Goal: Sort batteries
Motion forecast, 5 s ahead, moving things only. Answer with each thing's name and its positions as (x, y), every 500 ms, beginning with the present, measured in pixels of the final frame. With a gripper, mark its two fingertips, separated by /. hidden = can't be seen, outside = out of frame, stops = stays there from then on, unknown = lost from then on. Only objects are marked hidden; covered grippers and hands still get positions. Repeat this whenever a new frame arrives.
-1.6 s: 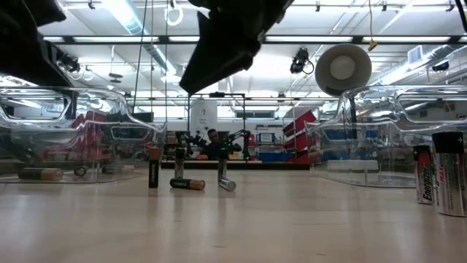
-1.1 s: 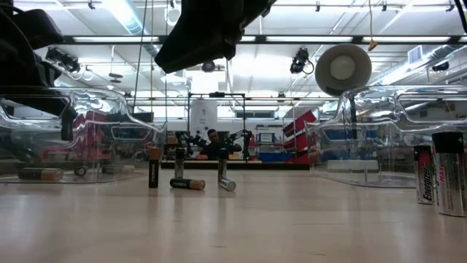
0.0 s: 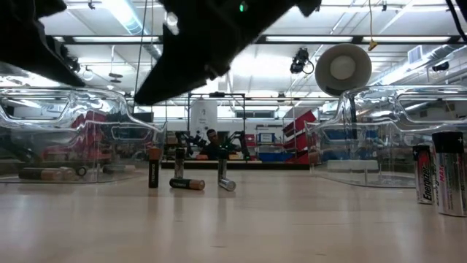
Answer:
black and copper Duracell battery: (154, 167) (154, 167) (154, 167) (154, 167) (154, 167) (147, 132) (124, 75) (113, 143) (94, 169) (84, 173) (94, 174)
robot's left gripper: (83, 85)/(79, 83) (88, 69)/(84, 66) (89, 69)/(85, 66) (90, 68)/(85, 66) (90, 68)/(86, 65) (90, 67)/(87, 64) (111, 30)/(110, 26) outside outside (118, 3)/outside (118, 3)/outside
robot's right gripper: (134, 86)/(143, 89) (142, 117)/(150, 117) (142, 139)/(149, 136) (147, 142)/(152, 139) (147, 141)/(148, 140) (143, 125)/(144, 125) (123, 20)/(124, 21) (117, 40)/(123, 45) (130, 30)/(135, 36) (182, 47)/(187, 52) (204, 113)/(210, 115)

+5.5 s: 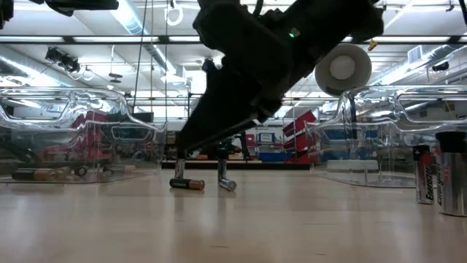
black and copper Duracell battery: (188, 184) (187, 184) (186, 183) (187, 183) (188, 183) (185, 174) (172, 125) (153, 76) (132, 38) (126, 28) (119, 27)
silver battery with black top: (180, 164) (205, 170) (230, 176) (254, 178) (275, 176) (289, 174) (300, 172) (309, 171) (314, 170) stops
silver battery with black top: (223, 165) (236, 169) (250, 172) (265, 174) (284, 172) (296, 171) (305, 170) (310, 169) hidden hidden hidden
robot's left gripper: (118, 5)/(115, 1) (118, 8)/(116, 5) (118, 11)/(115, 8) (117, 14)/(114, 12) (117, 14)/(114, 12) (113, 7)/(107, 3) (112, 15)/(107, 10) (115, 25)/(108, 21) (118, 31)/(109, 24) (130, 30)/(118, 21) (127, 19)/(126, 18)
robot's right gripper: (176, 129)/(184, 132) (179, 173)/(189, 172) (181, 152)/(188, 149) (186, 165)/(189, 162) (198, 176)/(198, 174) (200, 180)/(200, 179) (185, 145)/(186, 145) (149, 43)/(149, 43) (143, 30)/(143, 30) (135, 17)/(136, 17) (134, 15)/(135, 16)

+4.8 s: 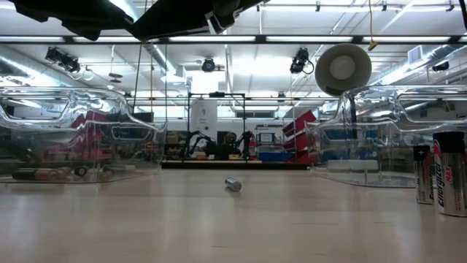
black and copper Duracell battery: (123, 26) (114, 28) (102, 42) (73, 104) (63, 149) (65, 173) stops
robot's left gripper: (129, 22)/(123, 16) outside (95, 46)/(93, 46) (67, 109)/(66, 110) (74, 111)/(70, 112) (83, 108)/(78, 109) (88, 105)/(83, 107) (88, 105)/(84, 107) (88, 105)/(84, 107) (90, 104)/(85, 106) (95, 100)/(91, 102)
robot's right gripper: (135, 17)/(136, 17) outside outside outside outside outside outside outside outside outside outside

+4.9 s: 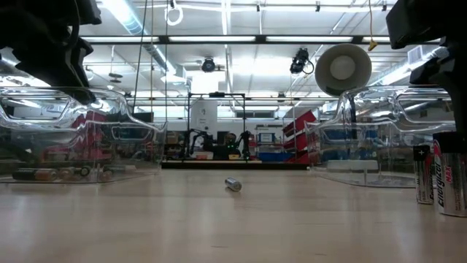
black and copper Duracell battery: hidden hidden hidden hidden (382, 56) hidden hidden hidden hidden (125, 23) (84, 89)
robot's left gripper: (94, 101)/(89, 103) (96, 100)/(91, 101) (96, 100)/(91, 101) (101, 96)/(97, 96) (126, 58)/(118, 55) outside outside outside outside outside (54, 114)/(54, 113)
robot's right gripper: outside outside outside outside (429, 36)/(424, 39) outside outside outside outside outside outside

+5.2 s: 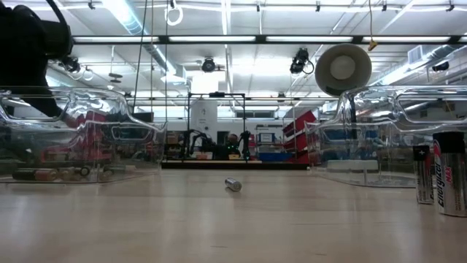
black and copper Duracell battery: (53, 173) (51, 173) (42, 172) stops
black and copper Duracell battery: (66, 118) (58, 154) (74, 172) (80, 175) (93, 175) stops
robot's left gripper: (54, 115)/(54, 113) (56, 115)/(56, 111) (66, 110)/(67, 107) (70, 109)/(71, 105) (71, 108)/(72, 105) (71, 108)/(72, 105) (72, 108)/(73, 104) (72, 108)/(73, 104) (72, 108)/(73, 104) (73, 107)/(73, 104) (79, 102)/(79, 98)

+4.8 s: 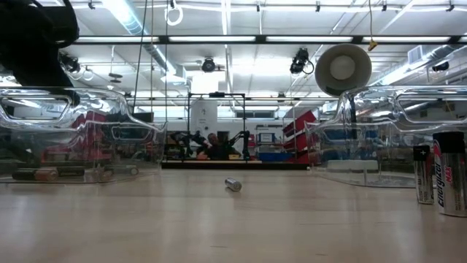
robot's left gripper: (78, 103)/(78, 99) (80, 101)/(80, 96) (80, 101)/(80, 96) (80, 101)/(80, 96) (80, 101)/(81, 96) (83, 99)/(83, 94) outside outside outside outside (117, 37)/(117, 35)

